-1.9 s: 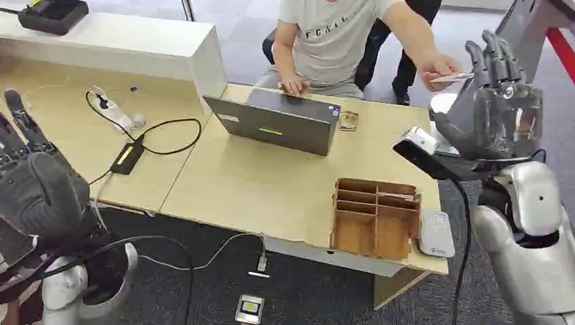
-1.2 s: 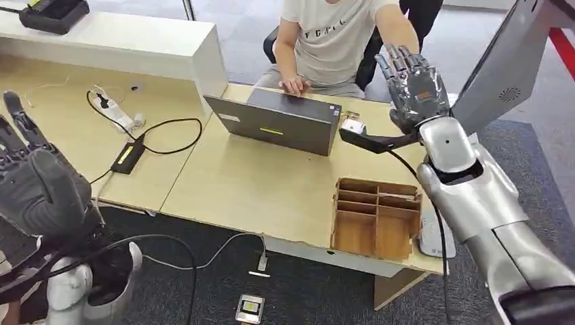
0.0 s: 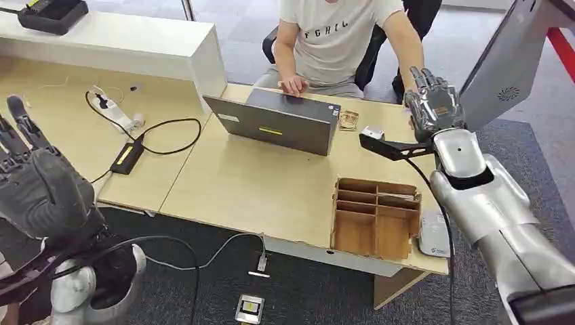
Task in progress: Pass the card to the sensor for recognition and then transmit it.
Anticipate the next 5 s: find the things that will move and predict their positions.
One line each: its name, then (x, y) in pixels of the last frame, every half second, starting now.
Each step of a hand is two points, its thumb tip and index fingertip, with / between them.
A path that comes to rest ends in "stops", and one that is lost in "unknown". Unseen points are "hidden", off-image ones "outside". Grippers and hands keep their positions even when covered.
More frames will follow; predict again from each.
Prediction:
white card: hidden (441, 109) (457, 136) (474, 168) (469, 198) (467, 213) (463, 227) (454, 239) (446, 246) (447, 233) (459, 198)
left robot hand: (40, 154)/(13, 98) (38, 158)/(7, 104) (32, 166)/(3, 115) (25, 174)/(0, 127) (22, 174)/(0, 128) (13, 179)/(0, 135) (13, 179)/(0, 135) (10, 177)/(0, 136) (6, 175)/(0, 137) stops
right robot hand: (413, 117)/(407, 95) (432, 115)/(427, 92) (456, 143)/(453, 122) (477, 174)/(475, 157) (473, 205)/(473, 189) (472, 218)/(470, 202) (464, 232)/(462, 215) (453, 245)/(450, 228) (445, 253)/(441, 237) (448, 240)/(445, 224) (460, 204)/(458, 187)
human hand on the right: (407, 104)/(416, 110) (391, 125)/(402, 132) (388, 131)/(397, 138) stops

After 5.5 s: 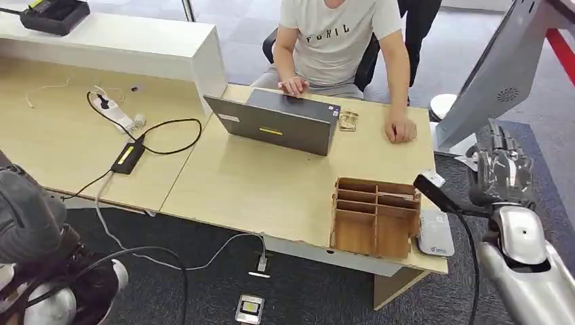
white card: (470, 162) (438, 124) (420, 112) (414, 112) (403, 97) (384, 104) (382, 112) (382, 118) (380, 124) stops
left robot hand: (4, 177)/(0, 137) (10, 169)/(0, 121) (19, 161)/(1, 101) (27, 160)/(3, 92) (29, 161)/(4, 92) (35, 167)/(5, 104) (25, 180)/(1, 131) (15, 183)/(0, 137) (16, 179)/(0, 126) (18, 175)/(0, 122) (22, 173)/(0, 118)
right robot hand: (473, 169)/(470, 151) (442, 132)/(440, 111) (419, 119)/(415, 97) (409, 123)/(404, 101) (406, 138)/(402, 91) (417, 127)/(425, 67) (424, 170)/(454, 106) (416, 215)/(447, 153) (422, 213)/(447, 154) (421, 210)/(439, 153) (415, 215)/(428, 161)
human hand on the right: (387, 134)/(394, 141) (405, 104)/(413, 113) (412, 95)/(422, 103) (407, 99)/(417, 105) (406, 88)/(414, 95) (391, 97)/(393, 106) (381, 106)/(387, 113) (376, 111)/(383, 120) (373, 117)/(383, 129) stops

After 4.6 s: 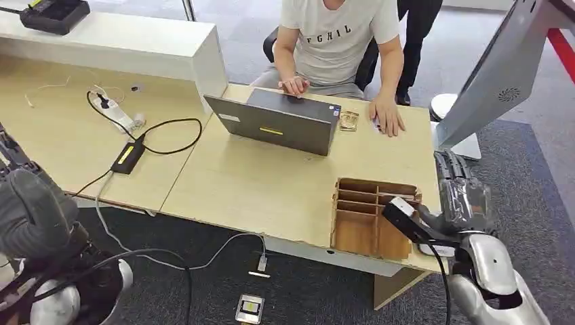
tan card: (396, 196) (396, 196) (396, 196) (396, 196) (396, 197) (395, 206) (393, 207) (385, 198) (400, 168) (406, 141) (415, 97)
left robot hand: (18, 174)/(0, 121) (23, 173)/(0, 117) (19, 171)/(0, 119) (18, 169)/(0, 119) (24, 168)/(1, 115) (35, 167)/(5, 109) (39, 167)/(10, 109) (37, 166)/(8, 108) (34, 165)/(4, 109) (32, 162)/(3, 107) (34, 157)/(11, 98)
right robot hand: (420, 209)/(437, 154) (413, 216)/(426, 162) (395, 223)/(396, 162) (389, 221)/(391, 168) (393, 219)/(394, 185) (393, 213)/(385, 205) (390, 214)/(381, 206) (392, 203)/(386, 191) (401, 175)/(394, 162) (408, 148)/(400, 135) (415, 105)/(408, 90)
human hand on the right: (372, 118)/(383, 132) (372, 118)/(383, 132) (372, 118)/(383, 132) (372, 118)/(383, 132) (371, 118)/(383, 132) (371, 118)/(383, 132) (371, 118)/(383, 132) (371, 118)/(383, 132) (371, 118)/(382, 132) (372, 114)/(383, 127) (380, 94)/(390, 106)

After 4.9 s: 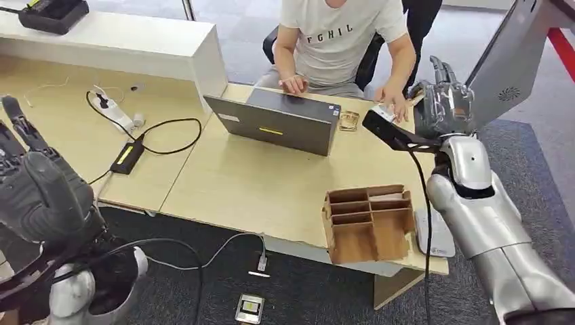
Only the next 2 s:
tan card: (417, 100) (408, 86) (399, 92) (401, 90) (403, 68)
left robot hand: (33, 157)/(9, 99) (40, 154)/(18, 95) (46, 154)/(26, 94) (52, 153)/(34, 93) (59, 153)/(44, 91)
right robot hand: (418, 108)/(411, 92) (406, 95)/(399, 81) (397, 101)/(392, 83) (400, 107)/(397, 83) (409, 119)/(417, 66)
human hand on the right: (376, 99)/(386, 112) (394, 73)/(403, 82) (383, 79)/(388, 92) (389, 80)/(396, 92) (397, 69)/(402, 80)

